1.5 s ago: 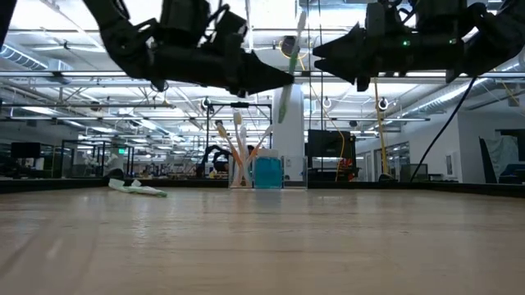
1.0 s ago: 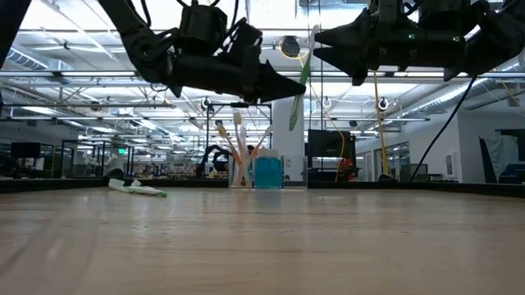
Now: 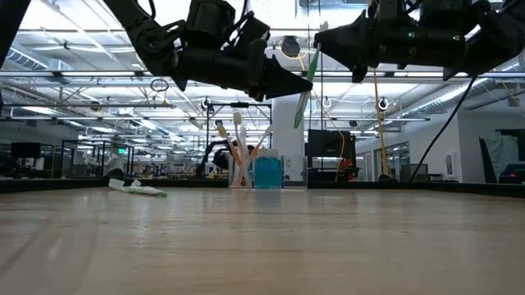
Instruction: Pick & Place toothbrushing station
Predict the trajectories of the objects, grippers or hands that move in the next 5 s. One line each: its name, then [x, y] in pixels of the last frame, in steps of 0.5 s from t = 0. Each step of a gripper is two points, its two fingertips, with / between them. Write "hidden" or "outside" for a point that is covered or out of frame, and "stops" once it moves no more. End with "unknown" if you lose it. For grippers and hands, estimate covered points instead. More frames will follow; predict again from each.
green and white toothbrush: [309, 75] [307, 79] [305, 84] [300, 94] [293, 125] [293, 146] [297, 152] [284, 158] stops
robot's left gripper: [310, 87]/[311, 86] [309, 90]/[309, 90] [280, 69]/[285, 63] [254, 78]/[259, 72] [235, 99]/[242, 92] [235, 102]/[241, 95] [234, 102]/[241, 96] [234, 104]/[241, 98] [196, 133]/[207, 131] [141, 166]/[159, 165] [129, 187]/[149, 189]
robot's right gripper: [315, 39]/[314, 44] [313, 45]/[313, 46] [312, 56]/[312, 57] [301, 65]/[301, 65] [287, 102]/[287, 102] [287, 123]/[288, 123] [290, 126]/[291, 127] [285, 123]/[292, 127] [292, 98]/[295, 105] [302, 94]/[303, 102] [301, 87]/[301, 96]

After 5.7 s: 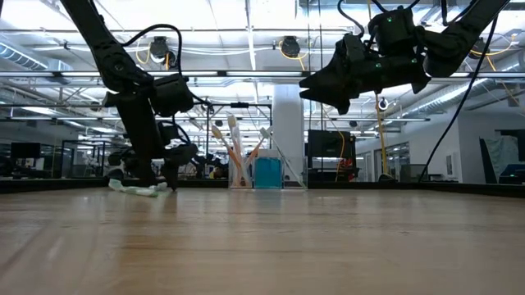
green and white toothbrush: [154, 189] [151, 189] [164, 174] [209, 114] [242, 81] [261, 75] [276, 70] [269, 57] [268, 62] [270, 66] [275, 77]
green and white toothbrush: [131, 189] [113, 189] stops
green and white toothbrush: [132, 190] [85, 191] [56, 191] [52, 192] stops
robot's left gripper: [156, 193]/[174, 193] [164, 194]/[168, 194] [187, 181]/[187, 181] [242, 89]/[242, 88] [262, 44]/[262, 44] [295, 45]/[295, 45] [297, 42]/[297, 42] [289, 30]/[289, 30] [291, 36]/[291, 36] [292, 34]/[292, 34] [282, 43]/[283, 42]
robot's right gripper: [300, 84]/[300, 93] [300, 84]/[300, 93] [300, 85]/[300, 94] [299, 81]/[299, 91] [290, 49]/[289, 60] [276, 46]/[276, 59] [276, 48]/[276, 56] [276, 48]/[276, 58] [276, 46]/[276, 55] [277, 40]/[277, 42] [277, 62]/[277, 62]

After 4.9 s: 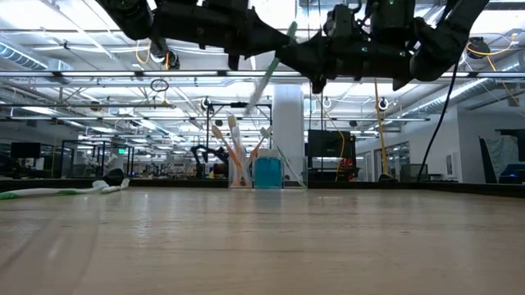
green and white toothbrush: [272, 70] [273, 91] [285, 106] [290, 136] [290, 152] [286, 158] stops
robot's left gripper: [287, 41]/[288, 40] [264, 54]/[269, 49] [249, 94]/[256, 91] [250, 112]/[258, 110] [250, 113]/[258, 111] [250, 113]/[258, 110] [202, 124]/[212, 123] [124, 164]/[141, 166] [115, 178]/[132, 183] [123, 191]/[139, 196] [136, 197]/[141, 199]
robot's right gripper: [277, 55]/[277, 56] [272, 77]/[272, 78] [279, 87]/[280, 87] [288, 125]/[288, 125] [285, 141]/[286, 142] [288, 133]/[293, 135] [301, 97]/[304, 103] [313, 84]/[315, 90] stops

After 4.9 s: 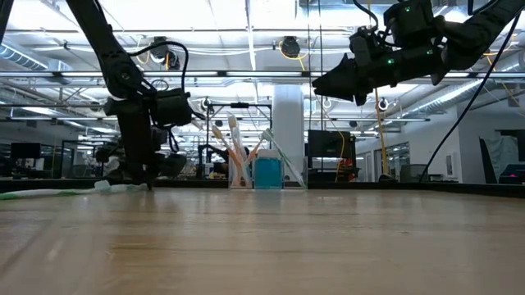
green and white toothbrush: [124, 188] [122, 188] [122, 188] [132, 181] [162, 154] [203, 116] [244, 79] [255, 67] [265, 68] [269, 72] [266, 66]
robot's left gripper: [135, 197]/[142, 199] [132, 197]/[142, 200] [123, 196]/[137, 200] [138, 196]/[140, 197] [201, 138]/[202, 138] [255, 52]/[256, 51] [273, 46]/[273, 46] [280, 35]/[280, 34] [285, 42]/[286, 42] [293, 42]/[293, 41] [292, 41]/[293, 40]
robot's right gripper: [313, 84]/[315, 90] [313, 84]/[315, 90] [313, 83]/[315, 90] [313, 83]/[315, 90] [313, 83]/[315, 90] [304, 67]/[306, 75] [278, 50]/[277, 61] [276, 47]/[275, 58] [272, 42]/[272, 53] [271, 50]/[272, 58] [271, 52]/[272, 58]

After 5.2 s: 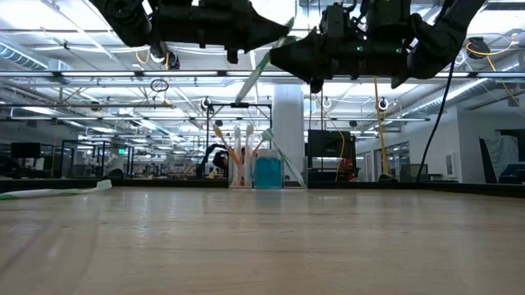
green and white toothbrush: [264, 62] [263, 68] [264, 77] [269, 95] [283, 106] [293, 121] [292, 148] [293, 152] [290, 159] stops
robot's left gripper: [288, 33]/[288, 33] [289, 36]/[289, 36] [287, 46]/[289, 42] [268, 35]/[273, 20] [254, 79]/[262, 71] [252, 95]/[261, 89] [252, 95]/[261, 89] [252, 95]/[261, 89] [233, 108]/[243, 103] [112, 158]/[131, 163] [88, 184]/[112, 190]
robot's right gripper: [271, 53]/[271, 59] [272, 50]/[272, 55] [272, 55]/[272, 56] [275, 75]/[275, 76] [281, 88]/[281, 89] [292, 107]/[292, 107] [289, 138]/[289, 138] [290, 146]/[293, 146] [295, 115]/[301, 118] [302, 88]/[306, 94] [305, 84]/[307, 92]

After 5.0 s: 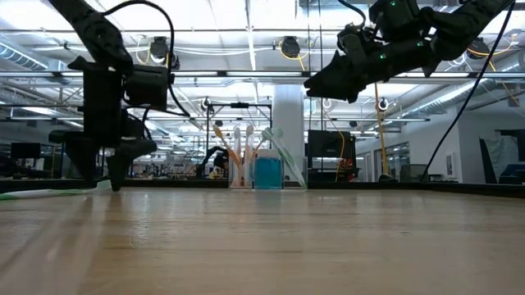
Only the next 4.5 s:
green and white toothbrush: [52, 193] [53, 193] [77, 187] [159, 149] [259, 82] [271, 84] [275, 86] [275, 88] [279, 97] [284, 103]
robot's left gripper: [88, 184]/[112, 190] [95, 190]/[110, 192] [105, 190]/[108, 191] [201, 138]/[203, 138] [272, 46]/[273, 45] [287, 44]/[288, 43] [286, 47]/[287, 46] [283, 50]/[286, 47] [271, 34]/[281, 24] [246, 58]/[255, 51]
robot's right gripper: [305, 84]/[307, 92] [304, 82]/[306, 90] [304, 82]/[306, 90] [304, 82]/[306, 90] [294, 65]/[295, 75] [275, 64]/[276, 75] [275, 63]/[275, 65] [275, 64]/[275, 65] [279, 78]/[279, 78] [281, 85]/[282, 85]

